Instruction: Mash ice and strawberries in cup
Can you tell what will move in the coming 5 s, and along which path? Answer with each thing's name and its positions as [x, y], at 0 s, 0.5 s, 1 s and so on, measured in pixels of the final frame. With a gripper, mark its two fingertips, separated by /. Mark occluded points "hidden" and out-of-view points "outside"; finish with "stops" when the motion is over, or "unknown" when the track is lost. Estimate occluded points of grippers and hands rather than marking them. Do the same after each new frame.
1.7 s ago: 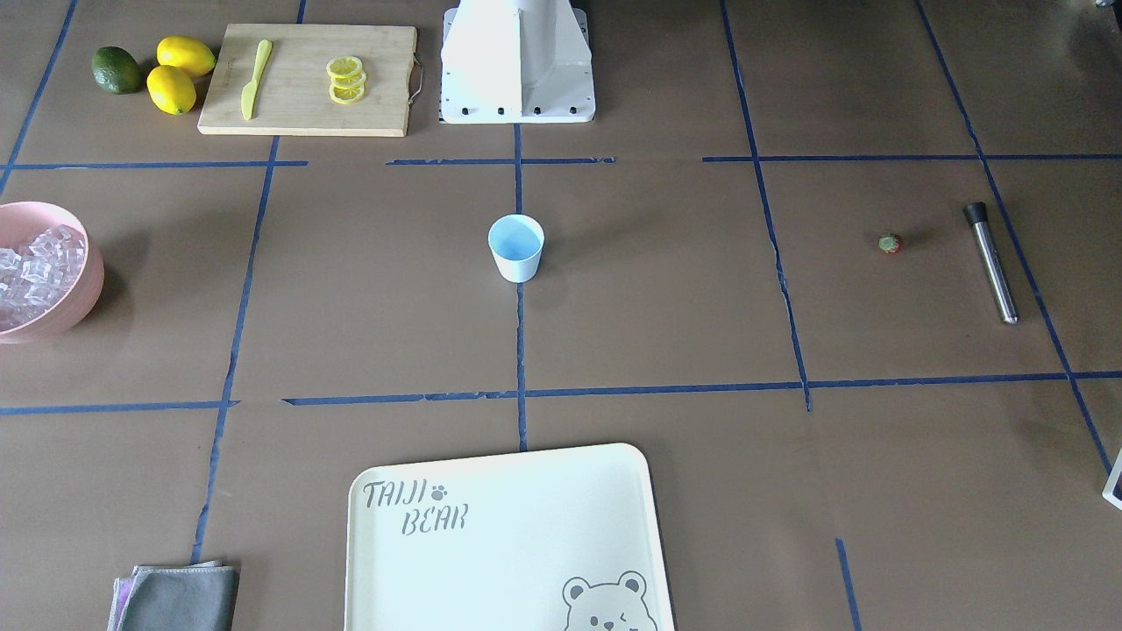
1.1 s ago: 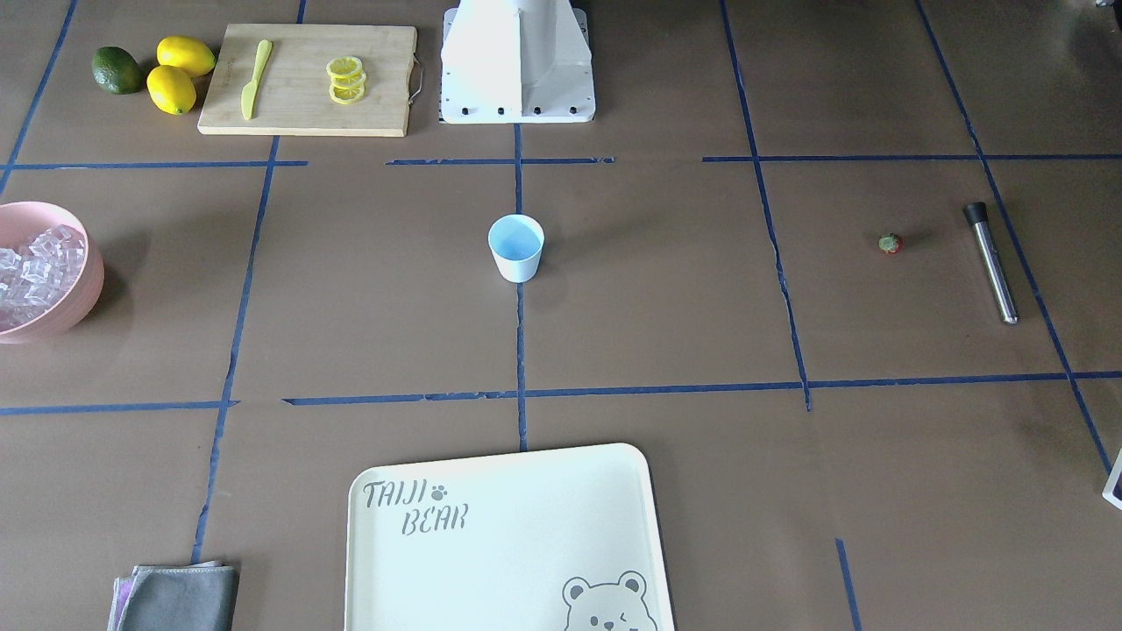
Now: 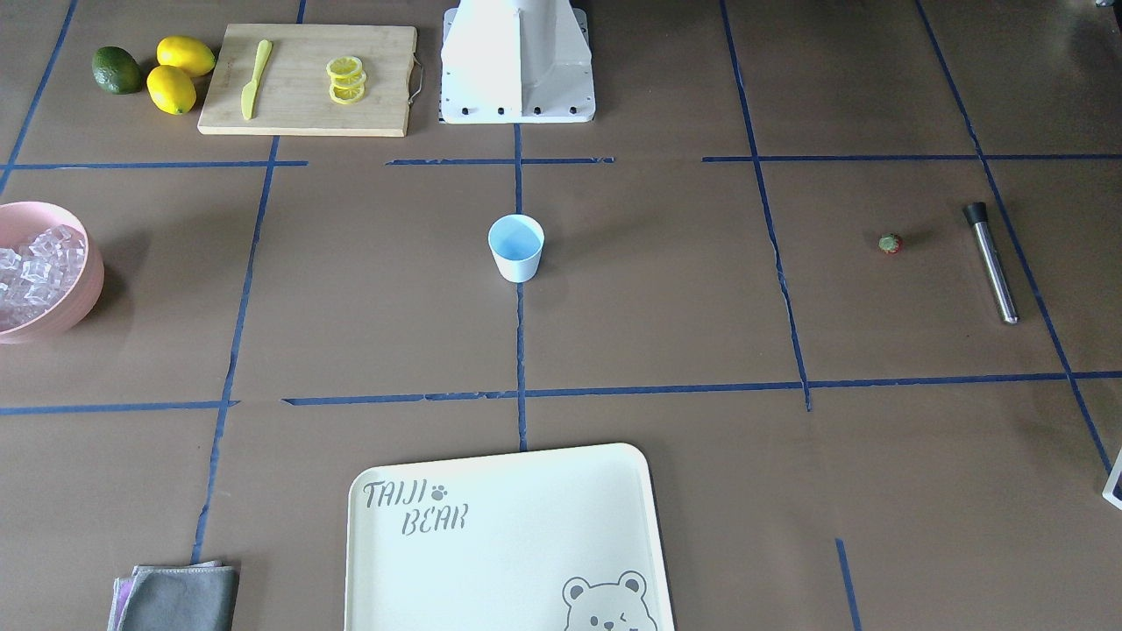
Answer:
robot's right gripper: outside outside outside outside outside [0, 287]/outside [6, 286]/outside [12, 286]/outside [15, 287]/outside [5, 287]/outside outside

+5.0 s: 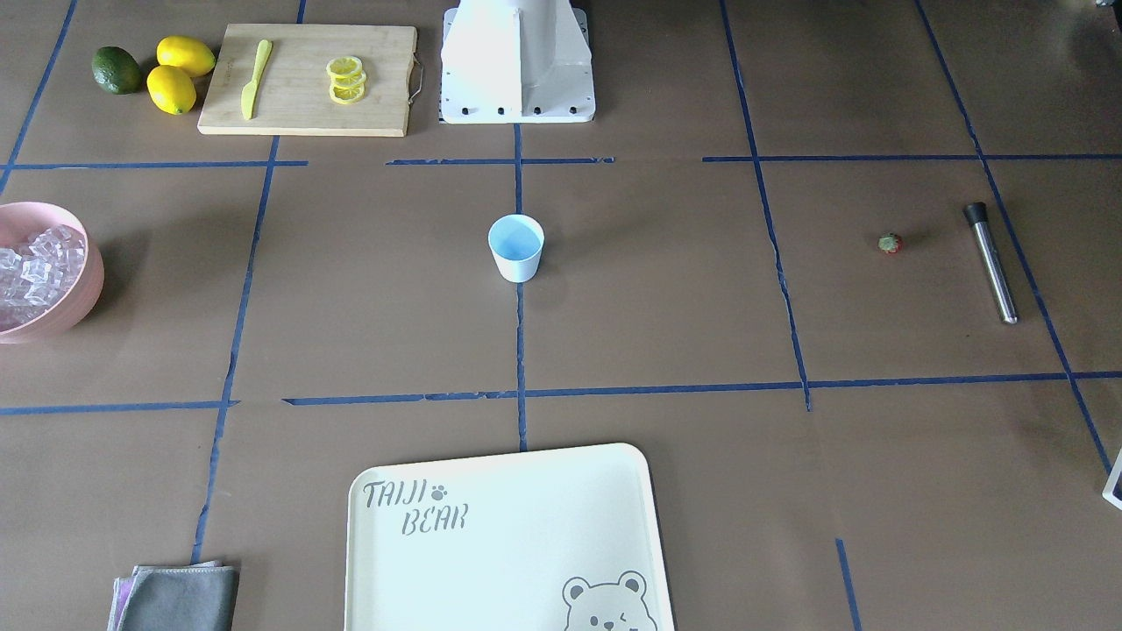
clear ice cube: hidden hidden [184, 306] [432, 246] [471, 237] [494, 232] [514, 228] hidden hidden hidden hidden
robot's right gripper: outside [4, 294]/outside [280, 298]/[261, 301] [451, 254]/[433, 256] [502, 242]/[485, 244] [522, 240]/[505, 243] [526, 240]/[509, 242] [535, 238]/[501, 242] [550, 227]/[486, 236] [489, 236]/[417, 239] [346, 212]/[268, 215]

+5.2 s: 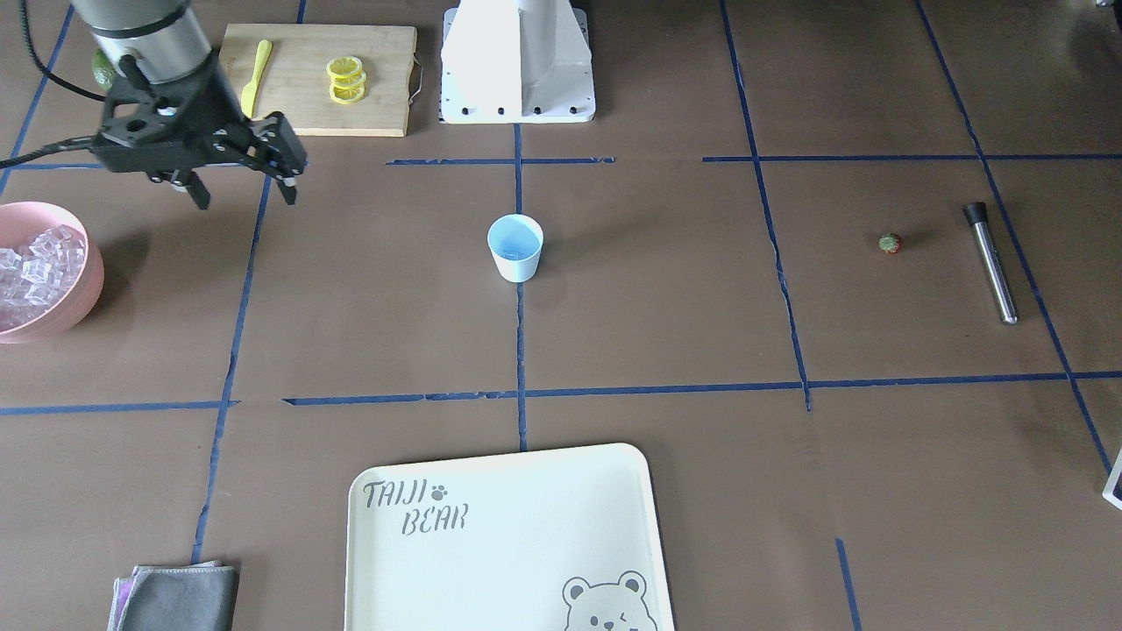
robot's right gripper: [291, 204]/[211, 208] [115, 194]/[34, 201] [51, 209]/outside [25, 219]/outside [9, 230]/outside [6, 246]/outside [11, 253]/outside [20, 254]/outside stops

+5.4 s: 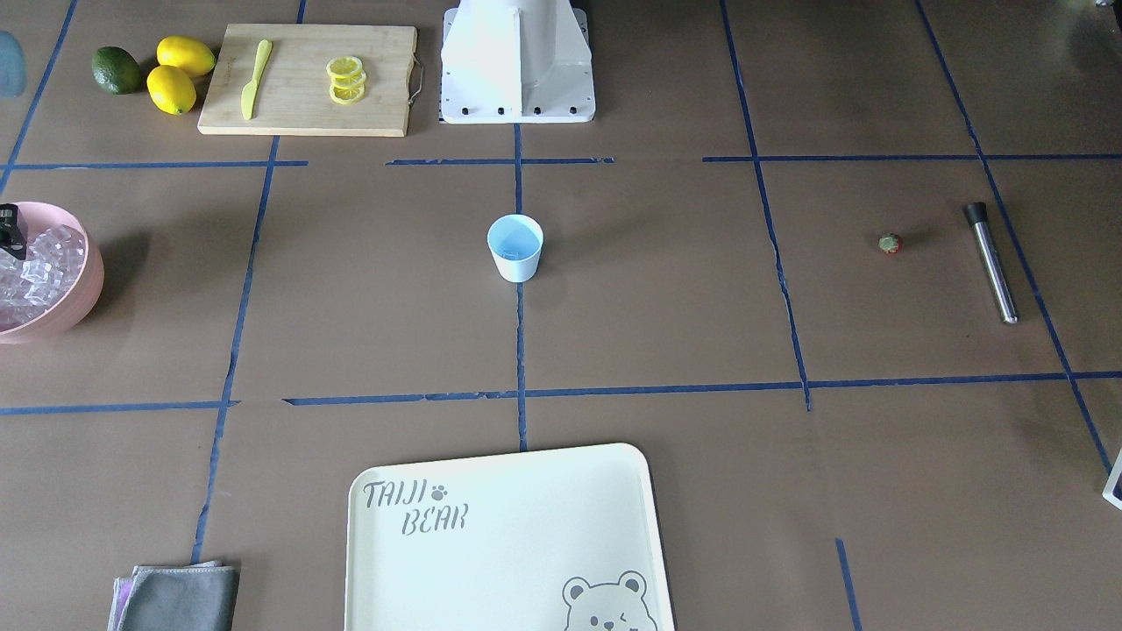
clear ice cube: [9, 263] [6, 244] [3, 225] [114, 222] [259, 224] [404, 226] hidden hidden hidden hidden hidden
robot's right gripper: [25, 256]/outside [20, 257]/outside [17, 229]/outside [8, 202]/outside [159, 229]/[139, 233] [407, 228]/[389, 229] [532, 240]/[515, 240] [536, 243]/[519, 242] [526, 244]/[510, 242] [528, 237]/[511, 236] [541, 233]/[503, 230]

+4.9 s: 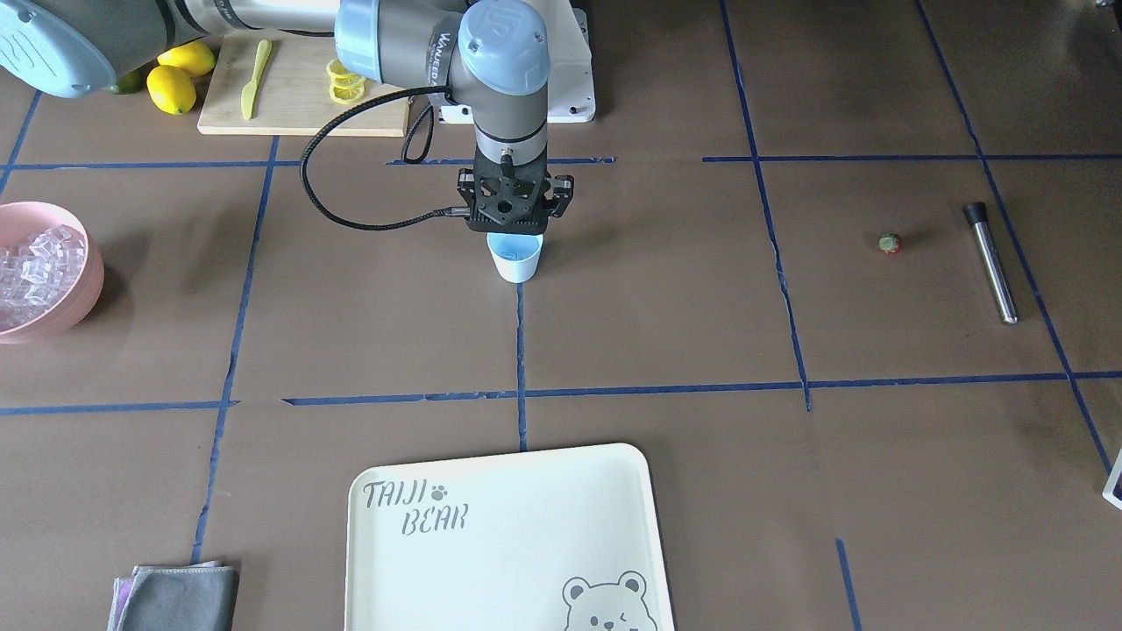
robot's right gripper: [538, 234]/[505, 231] [553, 225]/[495, 222] [517, 192]/[446, 191] [324, 155]/[246, 159] [104, 144]/[18, 151] [15, 178]/outside [14, 211]/outside [36, 229]/outside [45, 240]/outside [66, 251]/[5, 253] [71, 253]/[12, 257]

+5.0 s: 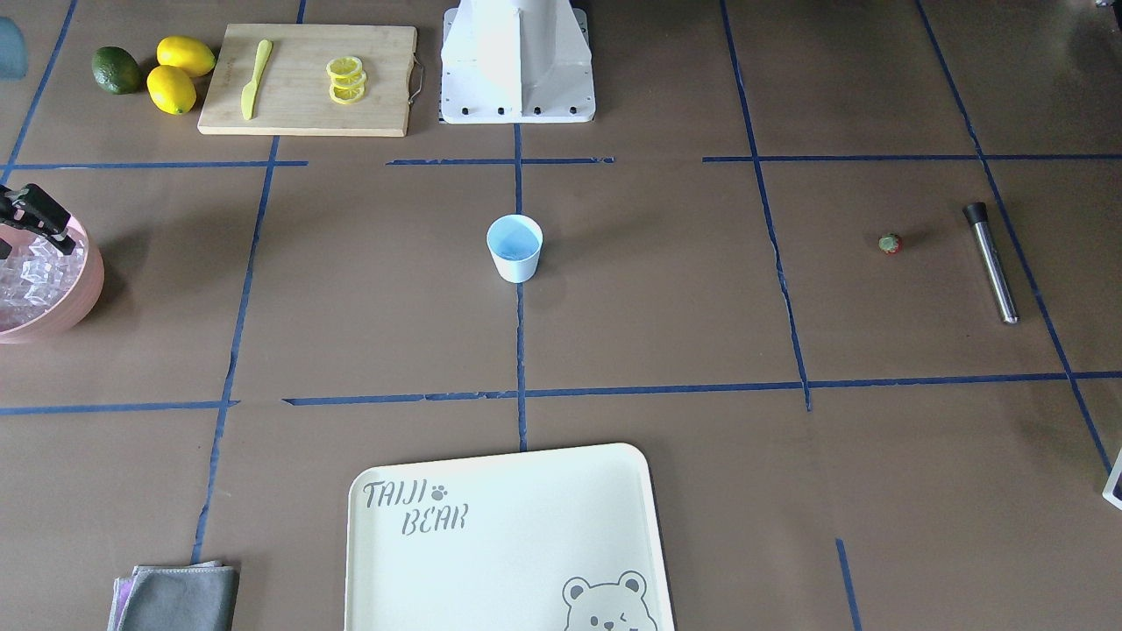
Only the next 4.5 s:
clear ice cube: [35, 272] [35, 272] [35, 272] [35, 272] [35, 272] [31, 268] [18, 254] [97, 242] [241, 230] [385, 218]
robot's right gripper: [70, 253]/[12, 257] [59, 255]/[6, 260] [60, 262]/[12, 267] [62, 270]/[14, 275] [61, 272]/[16, 277] [51, 273]/[27, 276] [30, 257]/[12, 260] [71, 265]/[53, 268] [233, 258]/[211, 260] [427, 222]/[407, 222]

